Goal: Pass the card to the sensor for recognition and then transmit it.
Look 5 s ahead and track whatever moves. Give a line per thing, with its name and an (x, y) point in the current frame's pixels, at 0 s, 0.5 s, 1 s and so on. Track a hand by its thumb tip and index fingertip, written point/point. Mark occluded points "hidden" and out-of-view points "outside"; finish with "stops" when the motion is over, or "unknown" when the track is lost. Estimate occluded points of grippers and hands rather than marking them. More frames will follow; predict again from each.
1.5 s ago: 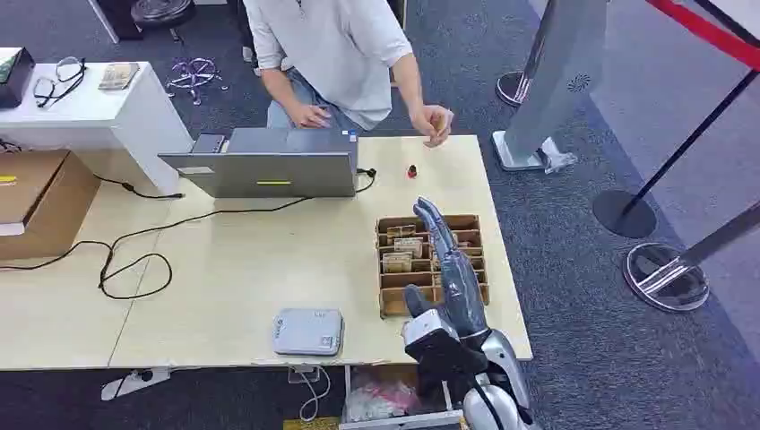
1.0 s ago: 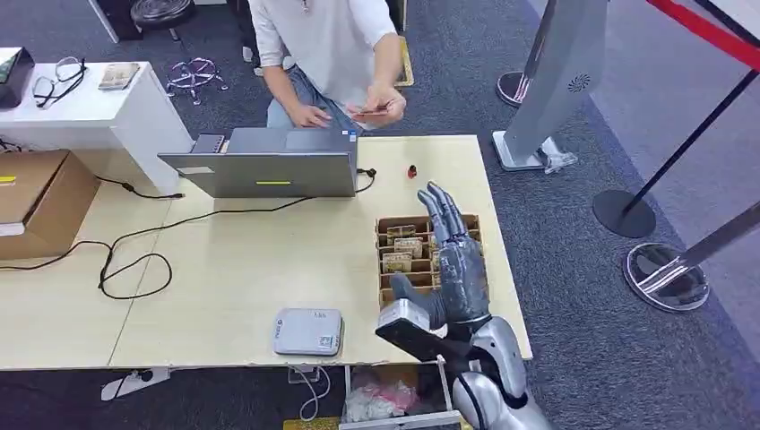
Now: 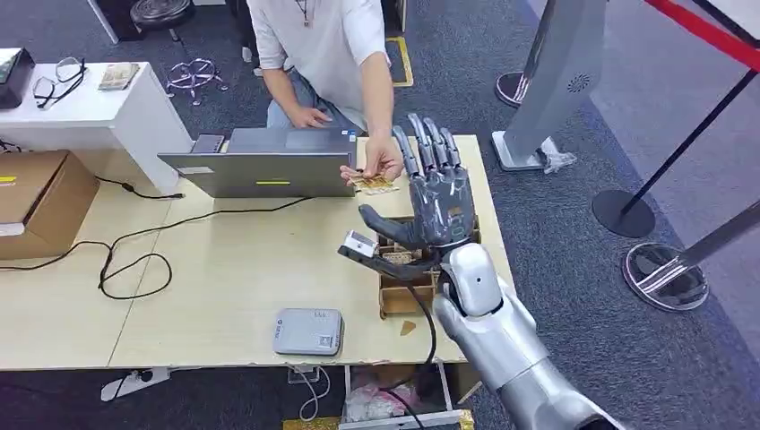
yellow-green picture card: (375, 184) (379, 187) (383, 190) (381, 187) (381, 185) (369, 193) (318, 247) (276, 295) (273, 314) (289, 320) (300, 320)
robot hand: (363, 208)/(397, 128) (374, 206)/(392, 131) (384, 205)/(388, 133) (383, 195)/(380, 139) (381, 187)/(377, 170) (367, 196)/(364, 181) (320, 243)/(322, 220) (281, 284)/(288, 256) (275, 303)/(285, 275) (290, 313)/(294, 284) (300, 315)/(300, 288)
human hand on the left: (330, 118)/(324, 126) (330, 118)/(325, 125) (330, 118)/(325, 125) (330, 118)/(325, 126) (331, 118)/(325, 126) (330, 117)/(325, 125) (327, 115)/(323, 123) (322, 114)/(318, 123) (306, 122)/(299, 129) (296, 122)/(288, 129) (315, 122)/(308, 129)
human hand on the right: (368, 175)/(346, 173) (375, 178)/(353, 179) (381, 182)/(361, 185) (380, 178)/(361, 185) (388, 167)/(375, 174) (423, 145)/(436, 145) (431, 160)/(445, 158) (437, 171)/(451, 169) stops

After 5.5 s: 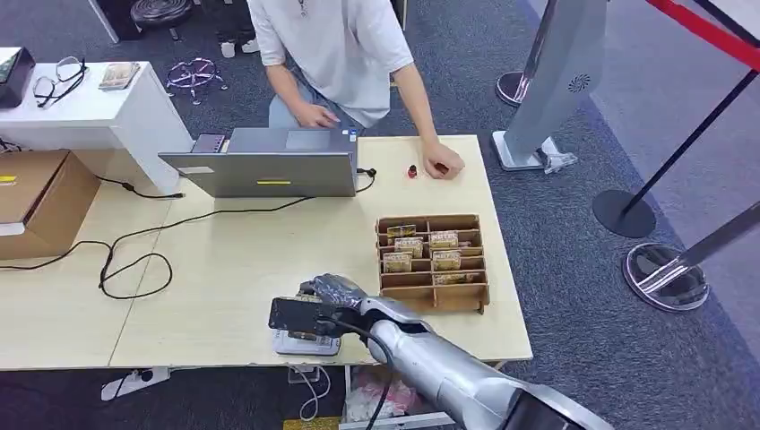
yellow-green picture card: (305, 318) (307, 318) (309, 317) (308, 318) (302, 323) (296, 327) (293, 325) (285, 302) (313, 246) (365, 170) (384, 148)
robot hand: (304, 317)/(304, 289) (306, 318)/(305, 291) (308, 318)/(305, 293) (308, 320)/(302, 296) (302, 325)/(295, 303) (296, 330)/(289, 307) (294, 328)/(286, 305) (284, 306)/(279, 284) (311, 252)/(307, 232) (362, 177)/(359, 160) (382, 156)/(382, 139)
human hand on the left: (338, 119)/(332, 126) (333, 119)/(327, 126) (328, 119)/(321, 126) (328, 119)/(321, 126) (327, 118)/(321, 126) (326, 118)/(321, 126) (325, 118)/(321, 126) (325, 117)/(321, 125) (321, 115)/(317, 124) (315, 113)/(310, 122) (313, 113)/(310, 122)
human hand on the right: (436, 173)/(450, 173) (437, 174)/(450, 174) (438, 175)/(450, 175) (437, 173)/(448, 174) (436, 172)/(447, 173) (436, 173)/(447, 174) (433, 170)/(449, 170) (435, 172)/(446, 173) (420, 152)/(427, 163) (394, 118)/(398, 145) (385, 141)/(368, 158)

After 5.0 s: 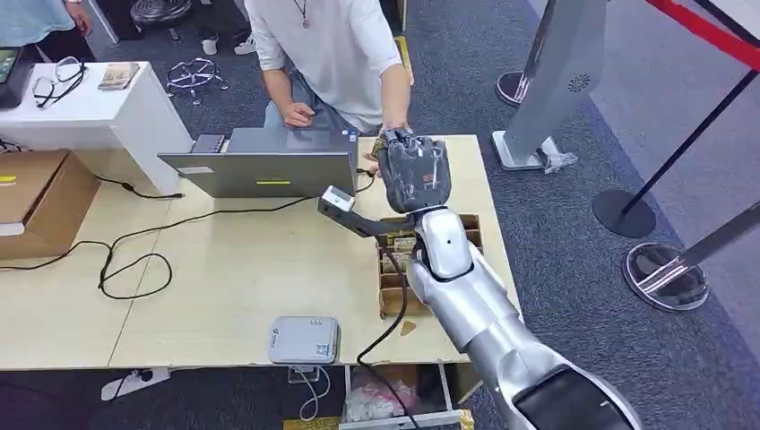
yellow-green picture card: (384, 148) (376, 151) (398, 151) (420, 152) (438, 152) (441, 155) (441, 161) stops
robot hand: (382, 156)/(382, 139) (374, 160)/(372, 143) (366, 179)/(373, 145) (359, 199)/(375, 147) (356, 218)/(380, 152) (375, 240)/(398, 167) (399, 269)/(408, 198) (420, 285)/(418, 214) (432, 279)/(432, 209) (449, 273)/(444, 226) (451, 277)/(447, 236)
human hand on the left: (313, 113)/(310, 122) (315, 113)/(310, 122) (315, 113)/(310, 122) (315, 113)/(310, 122) (305, 111)/(299, 119) (257, 103)/(245, 110) (221, 116)/(213, 129) (208, 126)/(204, 141) (200, 128)/(194, 150) (200, 129)/(192, 150) (198, 124)/(192, 138)
human hand on the right: (385, 141)/(368, 158) (378, 147)/(362, 159) (397, 150)/(390, 159) (416, 153)/(418, 159) (432, 155)/(441, 159) (435, 154)/(445, 156) stops

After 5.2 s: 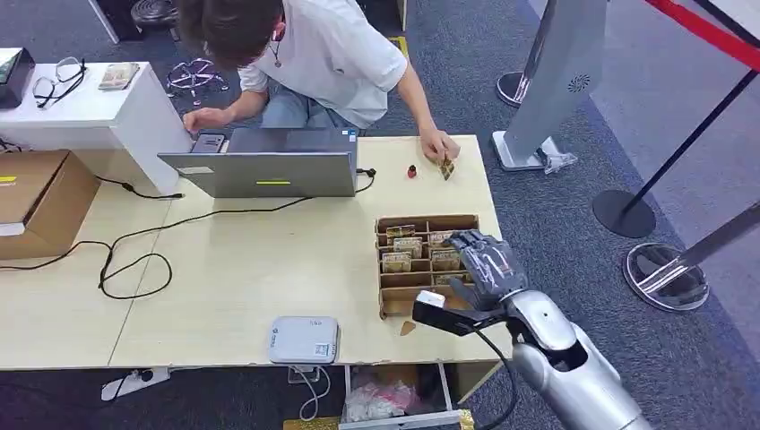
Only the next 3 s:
beige hotel card: (445, 260) (445, 260) (445, 260) (446, 250) (449, 212) (423, 142) (375, 128)
robot hand: (451, 279)/(448, 240) (448, 275)/(443, 243) (445, 270)/(440, 246) (443, 254)/(442, 235) (445, 212)/(447, 195) (421, 143)/(425, 128) (370, 131)/(374, 115)
human hand on the left: (197, 122)/(191, 133) (200, 123)/(193, 132) (205, 124)/(197, 134) (210, 127)/(205, 142) (212, 126)/(208, 141) (207, 125)/(201, 137) (203, 125)/(194, 134)
human hand on the right: (438, 158)/(450, 158) (439, 159)/(451, 158) (439, 159)/(452, 158) (439, 159)/(452, 158) (439, 159)/(452, 158) (437, 158)/(451, 158) (421, 148)/(434, 146)

